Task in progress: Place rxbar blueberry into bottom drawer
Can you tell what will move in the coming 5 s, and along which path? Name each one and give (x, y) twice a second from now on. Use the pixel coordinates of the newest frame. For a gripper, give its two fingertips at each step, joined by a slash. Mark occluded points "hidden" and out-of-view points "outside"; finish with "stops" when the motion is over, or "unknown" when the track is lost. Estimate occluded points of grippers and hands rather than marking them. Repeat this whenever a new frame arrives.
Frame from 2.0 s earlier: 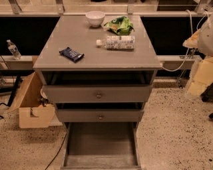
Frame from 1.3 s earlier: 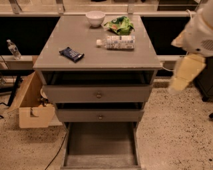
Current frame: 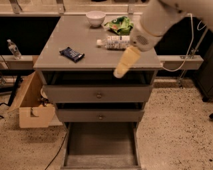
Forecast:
dark blue rxbar snack bar: (72, 55) (72, 55) (72, 55) (72, 55) (72, 55) (72, 55) (72, 55) (72, 55) (72, 55) (74, 54) (78, 53)
robot gripper with yellow fingers: (117, 75)/(130, 33) (98, 71)/(114, 32) (80, 66)/(97, 32) (77, 66)/(95, 33) (68, 65)/(87, 38) (63, 63)/(83, 40) (59, 62)/(80, 43) (62, 61)/(78, 46) (65, 59)/(75, 49) (69, 58)/(75, 50) (74, 57)/(79, 49)

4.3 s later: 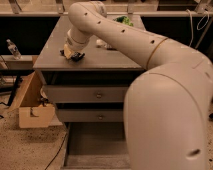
dark blue rxbar snack bar: (72, 54) (77, 54) (81, 53) (86, 58) (97, 84) (96, 86) (94, 96) (94, 114) (94, 120) (95, 127) (96, 135)
robot gripper with yellow fingers: (68, 58)/(74, 51) (72, 57)/(78, 50) (76, 56)/(82, 49) (82, 62)/(87, 54) (92, 89)/(96, 81) (92, 91)/(95, 83) (91, 101)/(94, 93) (91, 117)/(94, 110) (91, 123)/(94, 116) (92, 130)/(95, 123) (93, 138)/(96, 131)

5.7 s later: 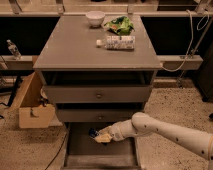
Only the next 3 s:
dark blue rxbar snack bar: (99, 136) (103, 139) (105, 141) (105, 143) (106, 146) (105, 149) (104, 152)
robot gripper with yellow fingers: (96, 140)/(99, 133) (100, 142)/(103, 135) (102, 144)/(105, 137) (103, 146)/(105, 139) (103, 148)/(106, 142) (102, 150)/(106, 144) (102, 152)/(106, 144)

